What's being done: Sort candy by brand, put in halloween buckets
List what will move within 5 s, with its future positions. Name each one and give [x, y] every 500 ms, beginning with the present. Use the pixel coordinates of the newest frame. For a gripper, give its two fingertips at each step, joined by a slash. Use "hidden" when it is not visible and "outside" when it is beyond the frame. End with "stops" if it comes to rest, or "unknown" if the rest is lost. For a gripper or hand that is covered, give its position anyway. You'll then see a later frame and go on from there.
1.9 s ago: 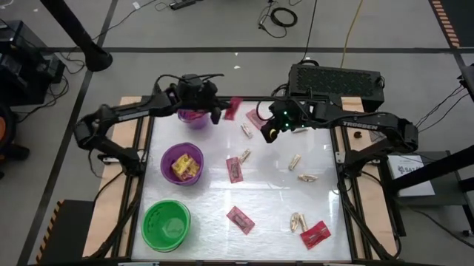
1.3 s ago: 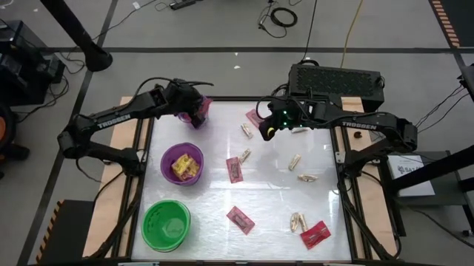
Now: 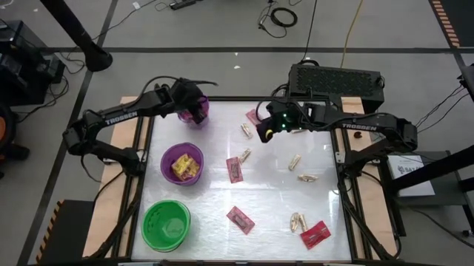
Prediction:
red candy packet: [234, 170] [234, 170] [234, 170] [234, 170] [234, 170] [236, 168] [237, 161] [237, 148] [229, 118] [209, 104] [198, 105]
robot's left gripper: [199, 99]/[204, 105] [234, 117]/[235, 125] [241, 136]/[240, 143] [242, 140]/[242, 148] [239, 153]/[239, 160] [237, 157]/[236, 164] [236, 158]/[236, 159] [236, 143]/[236, 143] [226, 111]/[226, 111] [203, 94]/[203, 94] [192, 94]/[192, 94]
robot's right gripper: [256, 126]/[262, 122] [254, 136]/[259, 131] [254, 138]/[259, 133] [255, 137]/[260, 131] [254, 143]/[258, 137] [253, 145]/[258, 139] [254, 143]/[258, 137] [253, 137]/[258, 131] [255, 130]/[260, 124] [253, 128]/[258, 122] [252, 126]/[257, 121]

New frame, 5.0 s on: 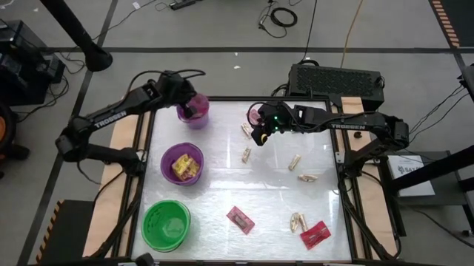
red candy packet: [315, 235] [315, 235] [315, 235] [315, 235] [315, 235] [315, 235] [314, 232] [310, 228] [298, 205] [282, 167] [273, 128]
robot's left gripper: [192, 94]/[192, 94] [188, 98]/[189, 101] [200, 100]/[203, 104] [231, 112]/[232, 117] [236, 121]/[238, 126] [239, 120]/[240, 125] [239, 120]/[240, 125] [240, 123]/[241, 127] [243, 129]/[243, 134] [247, 127]/[247, 132] [250, 128]/[251, 132]
robot's right gripper: [252, 126]/[257, 121] [252, 127]/[257, 121] [250, 134]/[254, 128] [281, 184]/[286, 179] [308, 213]/[315, 209] [323, 229]/[331, 226] [320, 229]/[328, 226] [321, 227]/[321, 226] [312, 220]/[312, 220] [287, 161]/[287, 161] [277, 125]/[277, 125]

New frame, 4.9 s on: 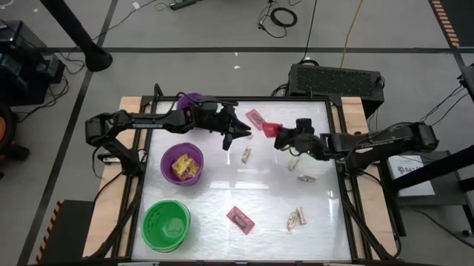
red candy packet: [273, 130] [273, 122] [271, 122] [269, 122] [260, 119] [236, 113] [213, 106] [196, 104] [195, 112] stops
robot's left gripper: [250, 129]/[251, 133] [249, 118]/[250, 119] [258, 125]/[259, 125] [260, 120]/[261, 120] [260, 119]/[261, 120] [259, 119]/[259, 119] [228, 96]/[228, 96] [188, 95]/[188, 95] [187, 100]/[188, 101] [189, 93]/[193, 98] [214, 85]/[216, 90]
robot's right gripper: [279, 129]/[279, 129] [279, 119]/[279, 119] [277, 119]/[277, 119] [276, 119]/[276, 119] [274, 120]/[274, 120] [271, 120]/[272, 120] [269, 126]/[272, 123] [271, 120]/[275, 118] [270, 121]/[274, 119] stops

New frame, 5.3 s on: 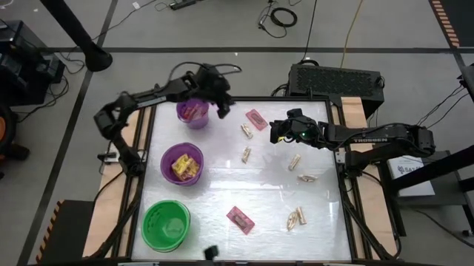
red candy packet: [241, 220] [241, 220] [241, 220] [241, 220] [242, 221] [242, 221] [245, 206] [244, 163] [221, 97] [210, 96] [199, 96]
robot's left gripper: [233, 100]/[235, 105] [250, 145]/[248, 150] [238, 164]/[235, 170] [238, 187]/[237, 193] [237, 199]/[235, 205] [237, 211]/[234, 217] [233, 209]/[233, 209] [235, 148]/[235, 148] [210, 93]/[210, 93] [204, 85]/[204, 85] [190, 94]/[190, 94]
robot's right gripper: [270, 123]/[274, 122] [269, 132]/[273, 131] [267, 140]/[270, 139] [266, 161]/[269, 158] [267, 177]/[269, 173] [267, 191]/[269, 187] [266, 192]/[268, 188] [265, 190]/[268, 187] [259, 159]/[263, 158] [257, 133]/[261, 132] [257, 126]/[260, 124]

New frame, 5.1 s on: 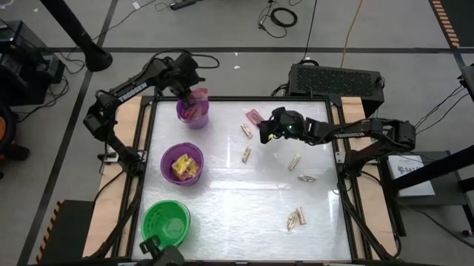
red candy packet: [197, 96] [195, 107] [194, 112] stops
red candy packet: [256, 119] [256, 119] [256, 119] [256, 119] [256, 119] [256, 119] [256, 119] [256, 121] [250, 115] [244, 115] [241, 121]
robot's left gripper: [187, 94]/[187, 94] [184, 103]/[185, 103] [185, 101]/[187, 104] [190, 99]/[192, 105] [195, 85]/[198, 91] [190, 88]/[193, 93] [188, 87]/[192, 92] [189, 86]/[192, 91] [204, 90]/[206, 95] [234, 105]/[232, 112] [238, 118]/[235, 124]
robot's right gripper: [257, 125]/[260, 123] [260, 115]/[264, 113] [261, 115]/[264, 113] [263, 114]/[266, 112] [260, 110]/[264, 108] [250, 118]/[257, 114] [257, 126]/[265, 120] [260, 132]/[264, 129] [255, 120]/[255, 120] [247, 126]/[247, 126] [247, 129]/[247, 129]

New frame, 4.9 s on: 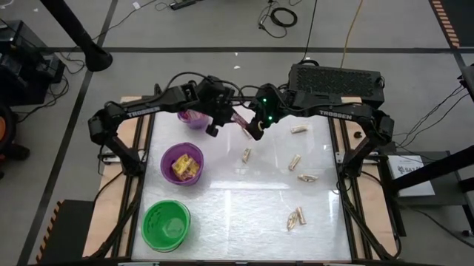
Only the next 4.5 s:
red candy packet: [241, 120] [242, 122] [243, 123] [236, 121] [217, 117] [198, 112] hidden hidden [193, 112] [193, 112]
robot's left gripper: [238, 115]/[235, 121] [239, 119]/[236, 125] [239, 113]/[237, 120] [236, 118]/[236, 118] [228, 114]/[228, 114] [186, 105]/[186, 105] [183, 102]/[183, 103] [183, 100]/[183, 101] [216, 118]/[216, 119] [225, 115]/[225, 116]
robot's right gripper: [247, 129]/[247, 129] [247, 129]/[247, 129] [247, 131]/[247, 131] [247, 131]/[247, 131] [245, 129]/[249, 124] [244, 130]/[249, 122] [241, 128]/[246, 119] [242, 129]/[247, 120] [250, 135]/[256, 126] [293, 172]/[301, 163]

